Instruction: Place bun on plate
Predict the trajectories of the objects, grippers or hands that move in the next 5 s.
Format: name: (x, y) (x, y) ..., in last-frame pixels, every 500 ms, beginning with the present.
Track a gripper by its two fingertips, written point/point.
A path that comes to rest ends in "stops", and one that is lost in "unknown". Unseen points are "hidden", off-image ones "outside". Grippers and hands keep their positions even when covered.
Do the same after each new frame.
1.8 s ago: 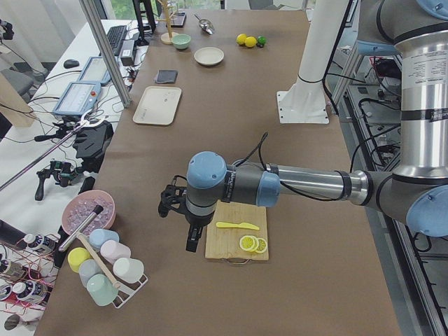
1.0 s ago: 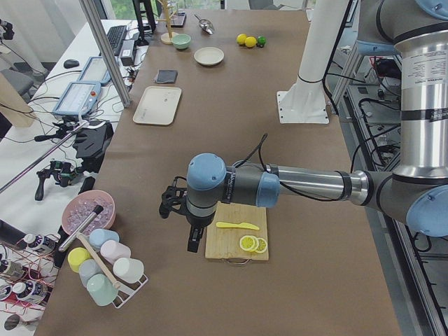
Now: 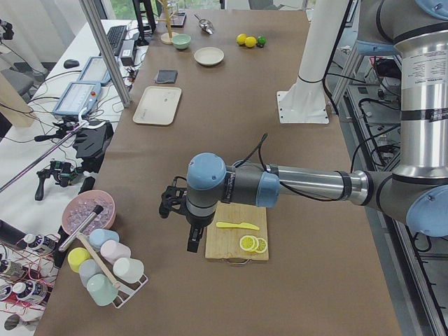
robot's left gripper: (193, 248)/(201, 222) (193, 248)/(201, 222) (192, 246)/(200, 220) (193, 251)/(200, 225) (189, 249)/(198, 224) (190, 245)/(198, 219) (190, 233)/(195, 208) stops
robot's right gripper: (223, 5)/(225, 0) (223, 5)/(225, 0) (224, 5)/(225, 1) (223, 5)/(225, 1) (223, 5)/(225, 1) (222, 10)/(223, 6) (219, 26)/(220, 21) (215, 46)/(217, 41) (214, 54)/(215, 49) stops

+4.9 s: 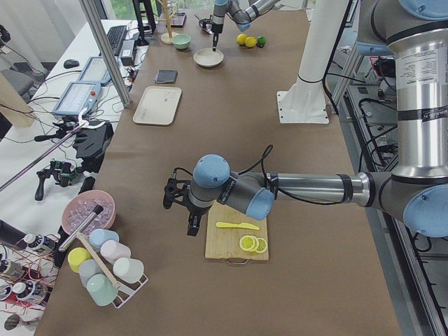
round cream plate: (209, 57) (209, 60) (211, 63) (217, 75) (223, 87) (227, 98) (228, 100) (230, 103) stops
robot's left gripper: (190, 230)/(195, 206) (190, 230)/(195, 205) (192, 217)/(195, 194) (206, 198)/(207, 178) (214, 192)/(216, 174) (216, 192)/(219, 174) (218, 194)/(221, 177) (218, 199)/(222, 182) (219, 202)/(223, 186) (221, 203)/(225, 187) (222, 200)/(224, 191)
robot's right gripper: (215, 52)/(215, 51) (212, 51)/(212, 51) (214, 55)/(214, 55) (219, 67)/(219, 67) (228, 78)/(228, 78) (229, 88)/(229, 87) (231, 92)/(232, 91) (232, 93)/(233, 93) (230, 94)/(232, 89) (225, 88)/(227, 81) (221, 82)/(225, 76)

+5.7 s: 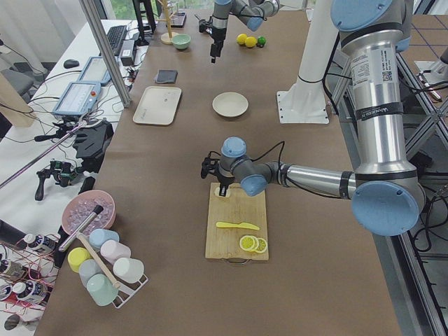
small white bun: (223, 192) (211, 167) (202, 127) (214, 109) (228, 99) (231, 103) stops
robot's left gripper: (222, 194)/(222, 191) (208, 173)/(209, 170) (198, 130)/(198, 127) (213, 105)/(213, 102) (229, 100)/(229, 98) (233, 105)/(233, 103) (233, 107)/(233, 100) (229, 103)/(229, 91) (199, 114)/(201, 102) (163, 151)/(169, 137) (153, 185)/(161, 166)
robot's right gripper: (214, 64)/(219, 58) (213, 47)/(216, 40) (216, 32)/(217, 24) (214, 13)/(214, 6) (217, 5)/outside (219, 5)/outside (218, 5)/outside (218, 5)/outside (220, 6)/(220, 1) stops

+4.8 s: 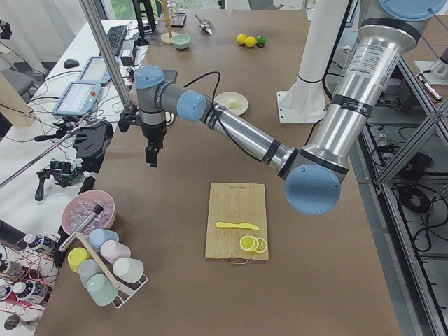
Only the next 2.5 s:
robot's left gripper: (155, 167)/(161, 150) (157, 203)/(165, 182) (172, 237)/(178, 213) (177, 243)/(182, 218) stops

